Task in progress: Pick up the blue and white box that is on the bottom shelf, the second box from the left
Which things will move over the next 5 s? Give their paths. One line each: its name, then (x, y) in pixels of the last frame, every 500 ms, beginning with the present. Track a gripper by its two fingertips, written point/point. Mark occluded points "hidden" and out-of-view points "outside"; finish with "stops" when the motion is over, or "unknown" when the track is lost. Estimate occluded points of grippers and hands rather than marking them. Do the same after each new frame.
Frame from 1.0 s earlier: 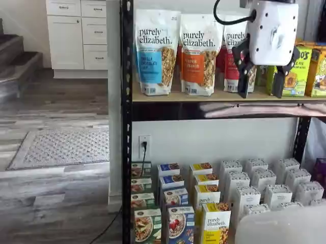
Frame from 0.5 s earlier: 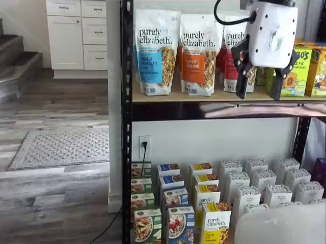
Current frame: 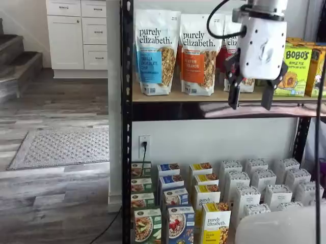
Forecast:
white robot gripper with black fingers: (233, 108)/(266, 109) (221, 129)/(254, 129) (214, 148)/(245, 147) (207, 167)/(237, 166) (199, 185)/(228, 184) (193, 200)/(221, 199) (191, 209)/(217, 208) (190, 214)/(216, 213) (190, 218)/(215, 215) (184, 219)/(209, 217) (181, 221)/(206, 218)

